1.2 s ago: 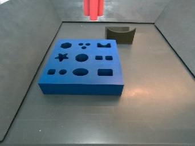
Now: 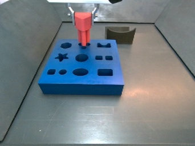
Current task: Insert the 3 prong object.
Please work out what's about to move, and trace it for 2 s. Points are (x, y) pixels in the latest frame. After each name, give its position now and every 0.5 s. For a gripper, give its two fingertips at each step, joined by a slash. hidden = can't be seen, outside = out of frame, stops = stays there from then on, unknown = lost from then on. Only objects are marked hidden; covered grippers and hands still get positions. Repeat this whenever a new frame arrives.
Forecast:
red three-prong peg: (83, 27) (83, 30) (83, 30) (83, 31) (80, 35)
robot gripper: (74, 25)/(93, 25) (73, 28)/(92, 29) (74, 27)/(92, 28) (74, 29)/(92, 29) (71, 34)/(88, 34)

